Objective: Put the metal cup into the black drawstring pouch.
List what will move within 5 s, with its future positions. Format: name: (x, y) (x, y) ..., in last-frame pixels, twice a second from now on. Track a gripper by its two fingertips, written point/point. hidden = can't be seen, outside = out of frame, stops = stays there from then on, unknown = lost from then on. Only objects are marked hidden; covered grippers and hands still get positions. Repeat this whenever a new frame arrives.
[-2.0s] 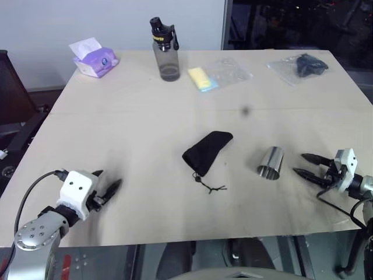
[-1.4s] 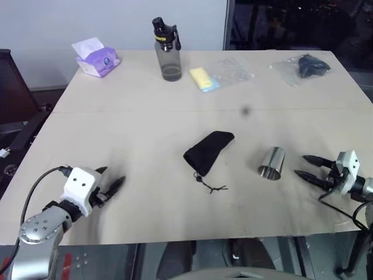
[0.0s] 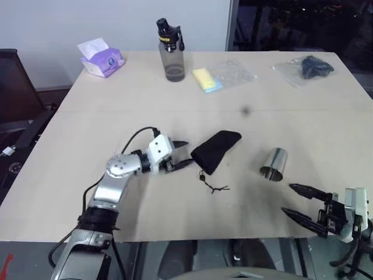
black drawstring pouch: (214, 150) (216, 150) (217, 150) (216, 147) (214, 143) (208, 126) (203, 116) (202, 113) (197, 121) (202, 120) (207, 110)
metal cup: (272, 163) (272, 163) (272, 163) (277, 163) (283, 162) (242, 156) (210, 151) (212, 138) (225, 129) (218, 141) (203, 147)
left gripper: (189, 143)/(195, 160) (202, 140)/(202, 156) (201, 147)/(201, 150) (198, 141)/(198, 145) (195, 136)/(195, 139) (196, 120)/(196, 123) (196, 113)/(196, 116) (201, 121)/(201, 124) (206, 123)/(206, 126) (200, 119)/(200, 122) (202, 107)/(202, 110)
right gripper: (281, 208)/(288, 185) (280, 206)/(288, 183) (280, 194)/(293, 177) (280, 178)/(291, 166) (283, 161)/(288, 153) (241, 153)/(245, 145) (209, 146)/(212, 139) (213, 134)/(217, 128) (226, 127)/(230, 121) (220, 138)/(224, 132) (203, 144)/(206, 138)

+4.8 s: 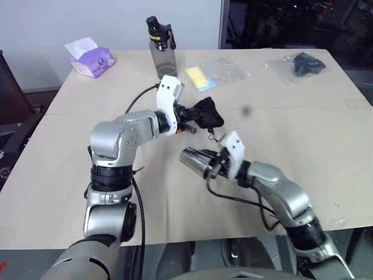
black drawstring pouch: (207, 114) (207, 105) (206, 105) (202, 104) (195, 102) (195, 112) (194, 122) (192, 113) (194, 104) (194, 110) (191, 103)
metal cup: (197, 162) (211, 126) (211, 125) (212, 125) (218, 121) (221, 118) (218, 129) (212, 126) (219, 114) (214, 115) (210, 113)
left gripper: (202, 111)/(202, 114) (202, 101)/(202, 104) (202, 104)/(202, 107) (202, 108)/(202, 111) (205, 113)/(205, 116) (207, 117)/(207, 119) (207, 117)/(207, 119) (210, 117)/(210, 119) (211, 121)/(211, 124) (211, 123)/(211, 126) (211, 119)/(211, 121)
right gripper: (198, 156)/(200, 149) (211, 125)/(214, 121) (213, 122)/(217, 117) (215, 120)/(219, 115) (221, 118)/(225, 113) (223, 116)/(227, 111) (218, 124)/(222, 118) (214, 123)/(218, 118) (221, 115)/(224, 112) (214, 115)/(217, 111) (211, 114)/(215, 110)

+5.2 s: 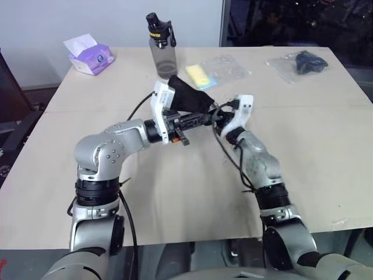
black drawstring pouch: (189, 97) (193, 103) (200, 89) (261, 80) (222, 83) (213, 106) (209, 113) (211, 112) (210, 112) stops
metal cup: (210, 111) (210, 110) (216, 101) (262, 90) (224, 98) (218, 123) (215, 131) (214, 132) (216, 130) (215, 131) (213, 126)
left gripper: (211, 116)/(211, 118) (213, 119)/(213, 121) (209, 114)/(209, 116) (214, 125)/(215, 127) (212, 124)/(212, 126) (198, 114)/(198, 115) (196, 110)/(196, 112) (191, 108)/(201, 116) (186, 104)/(198, 111) (193, 104)/(200, 111) (197, 107)/(197, 110)
right gripper: (212, 113)/(216, 109) (213, 111)/(216, 107) (217, 103)/(220, 100) (262, 91)/(264, 88) (225, 101)/(228, 98) (221, 126)/(224, 122) (219, 134)/(222, 129) (219, 135)/(222, 130) (220, 133)/(224, 128) (219, 134)/(223, 129) (215, 129)/(219, 124)

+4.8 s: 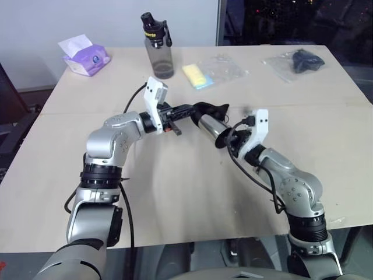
black drawstring pouch: (209, 112) (206, 113) (199, 115) (198, 116) (199, 116) (199, 116) (204, 113) (212, 108) (210, 106) (198, 112) (197, 116)
metal cup: (215, 131) (209, 120) (203, 124) (201, 125) (200, 125) (200, 124) (206, 118) (214, 108) (210, 104) (197, 111) (196, 117)
left gripper: (195, 107)/(196, 109) (199, 108)/(200, 110) (200, 108)/(201, 111) (201, 108)/(202, 110) (200, 107)/(200, 110) (199, 106)/(199, 108) (198, 107)/(199, 109) (198, 109)/(198, 111) (201, 91)/(205, 94) (205, 67)/(215, 71) (208, 56)/(221, 62)
right gripper: (219, 134)/(223, 129) (210, 123)/(214, 118) (209, 127)/(219, 123) (229, 135)/(242, 124) (223, 145)/(234, 132) (214, 145)/(223, 134) (226, 122)/(233, 114) (252, 84)/(256, 80) (247, 57)/(250, 53) (228, 56)/(230, 52) (213, 60)/(215, 56)

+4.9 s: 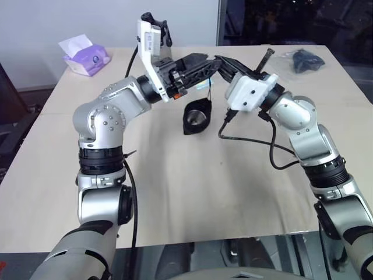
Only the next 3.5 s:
black drawstring pouch: (197, 116) (196, 116) (195, 115) (207, 114) (213, 110) (224, 118) (237, 128) (247, 136)
metal cup: (196, 117) (195, 116) (195, 115) (207, 114) (213, 110) hidden hidden hidden
left gripper: (208, 55)/(222, 62) (210, 61)/(216, 64) (209, 64)/(211, 66) (214, 81)/(216, 83) (222, 78)/(225, 82) (203, 95)/(209, 102) (176, 120)/(187, 129) (148, 139)/(164, 151)
right gripper: (214, 59)/(216, 55) (210, 62)/(212, 59) (207, 65)/(209, 61) (235, 22)/(239, 17) (279, 3)/(283, 1) (277, 44)/(283, 39) (263, 97)/(272, 88) (264, 149)/(272, 136)

